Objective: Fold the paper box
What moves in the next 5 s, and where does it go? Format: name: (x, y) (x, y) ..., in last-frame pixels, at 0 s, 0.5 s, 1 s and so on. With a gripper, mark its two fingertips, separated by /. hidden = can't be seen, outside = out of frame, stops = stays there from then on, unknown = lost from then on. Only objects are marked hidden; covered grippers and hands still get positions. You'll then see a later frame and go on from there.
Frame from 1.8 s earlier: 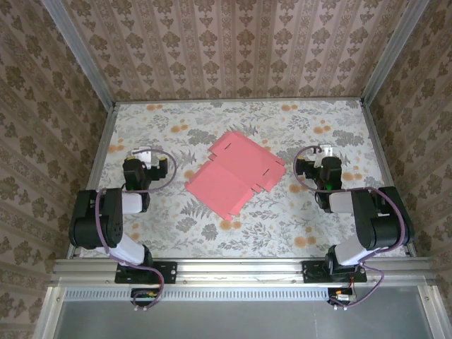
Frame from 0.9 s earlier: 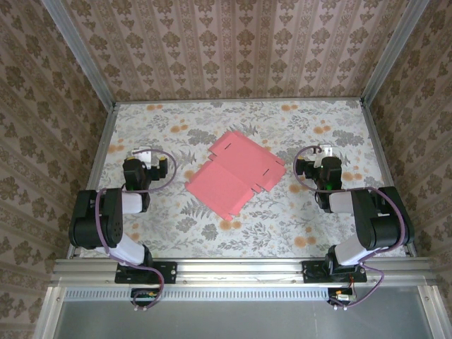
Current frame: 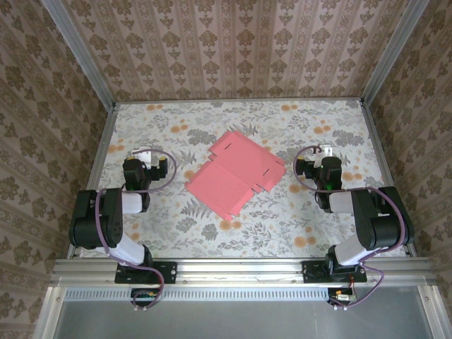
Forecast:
pink flat paper box: (235, 174) (235, 174) (235, 174) (235, 174) (235, 174) (235, 174) (236, 175) (243, 181) (253, 190) stops
robot's left gripper: (137, 158)/(161, 158) (138, 155)/(163, 156) (152, 151)/(177, 151) (169, 167)/(190, 163) (182, 178)/(203, 174) (189, 172)/(210, 170) (193, 177)/(215, 177) (203, 195)/(224, 194) (217, 206)/(238, 206) (209, 179)/(228, 177) (215, 168)/(232, 170)
robot's right gripper: (301, 157)/(325, 157) (302, 150)/(328, 149) (288, 148)/(313, 152) (253, 172)/(275, 176) (250, 178)/(273, 184) (250, 180)/(272, 188) (253, 184)/(274, 192) (262, 180)/(282, 189) (263, 181)/(284, 189) (258, 193)/(279, 199) (260, 204)/(281, 210)

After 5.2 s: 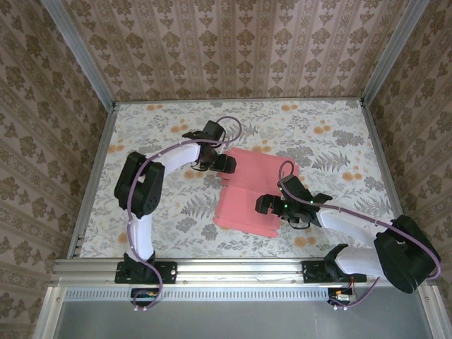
pink flat paper box: (255, 192) (255, 192) (255, 192) (255, 192) (256, 191) (252, 189) (227, 181) (181, 183) (177, 188) (205, 189) (205, 189)
robot's left gripper: (214, 167)/(231, 170) (211, 167)/(226, 170) (214, 166)/(230, 169) (220, 167)/(232, 168) (228, 168)/(235, 169) (230, 168)/(231, 168) (205, 153)/(207, 153) (160, 149)/(164, 149) (197, 162)/(201, 164) (239, 161)/(250, 164) (205, 161)/(215, 160)
robot's right gripper: (259, 207)/(280, 213) (259, 208)/(280, 214) (259, 208)/(281, 214) (259, 208)/(281, 214) (259, 208)/(281, 214) (259, 208)/(281, 214) (256, 195)/(277, 198) (263, 190)/(286, 192) (278, 184)/(300, 190) (284, 190)/(306, 194) (252, 196)/(273, 196)

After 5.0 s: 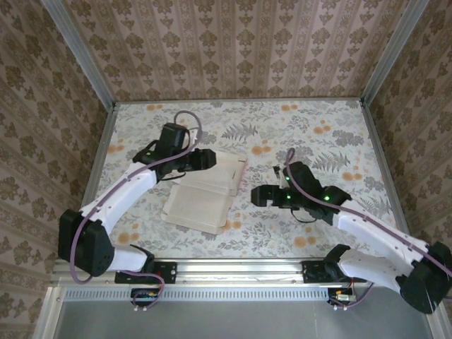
pink flat paper box: (205, 189) (205, 189) (212, 189) (219, 189) (234, 189) (239, 189) stops
robot's left gripper: (205, 161)/(216, 160) (170, 159)/(185, 154) (166, 162)/(185, 158) (164, 164)/(182, 157) (173, 169)/(192, 164) (191, 174)/(210, 171) (201, 176)/(220, 172) (207, 179)/(227, 177) (206, 181)/(227, 180) (212, 181)/(230, 179) (219, 181)/(235, 179)
robot's right gripper: (253, 196)/(273, 197) (205, 193)/(228, 192) (195, 201)/(217, 200) (202, 204)/(223, 203) (236, 202)/(257, 201) (233, 196)/(253, 196) (235, 200)/(255, 202) stops

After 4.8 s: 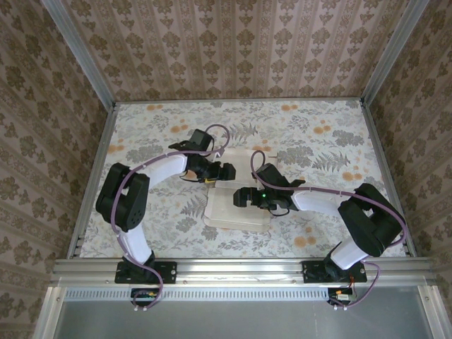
robot's left gripper: (216, 180)/(233, 178) (220, 184)/(236, 182) (220, 185)/(237, 184) (221, 180)/(238, 179) (211, 166)/(229, 166) (202, 159)/(221, 159) (203, 150)/(220, 149) (210, 144)/(226, 143) (213, 151)/(230, 150) (217, 154)/(232, 153) (225, 153)/(239, 153)

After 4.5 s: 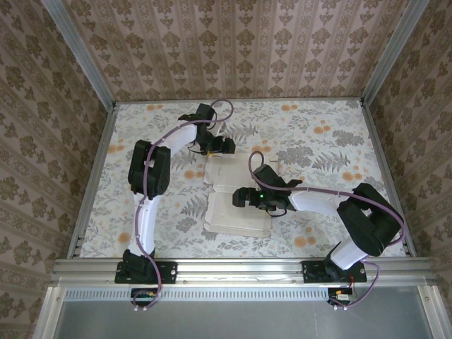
robot's left gripper: (217, 154)/(232, 153) (225, 153)/(239, 153) (224, 153)/(239, 153) (221, 152)/(235, 152) (223, 154)/(237, 153) (222, 155)/(234, 152) (222, 155)/(234, 153) (222, 156)/(234, 154) (222, 155)/(234, 153) (209, 144)/(223, 143) (199, 161)/(214, 160)

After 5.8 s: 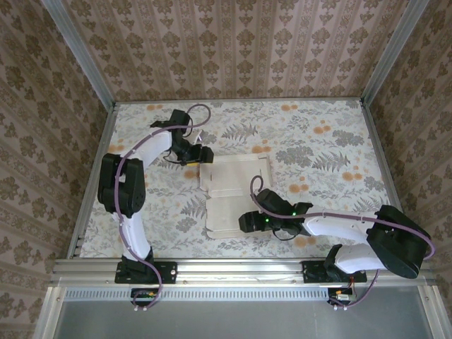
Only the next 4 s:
pink flat paper box: (237, 196) (237, 196) (236, 195) (235, 195) (238, 192) (246, 185) (251, 187) (250, 188) (248, 190)
robot's left gripper: (197, 164)/(211, 162) (196, 165)/(209, 164) (198, 166)/(208, 165) (198, 169)/(201, 169) (204, 163)/(205, 163) (215, 151)/(216, 151) (225, 150)/(225, 151) (224, 159)/(225, 159) (221, 163)/(221, 163)
robot's right gripper: (242, 223)/(257, 221) (248, 216)/(261, 213) (249, 220)/(259, 217) (249, 219)/(257, 216) (248, 218)/(256, 216) (243, 217)/(245, 216) (244, 219)/(245, 219) (241, 217)/(242, 217) (241, 216)/(242, 216)

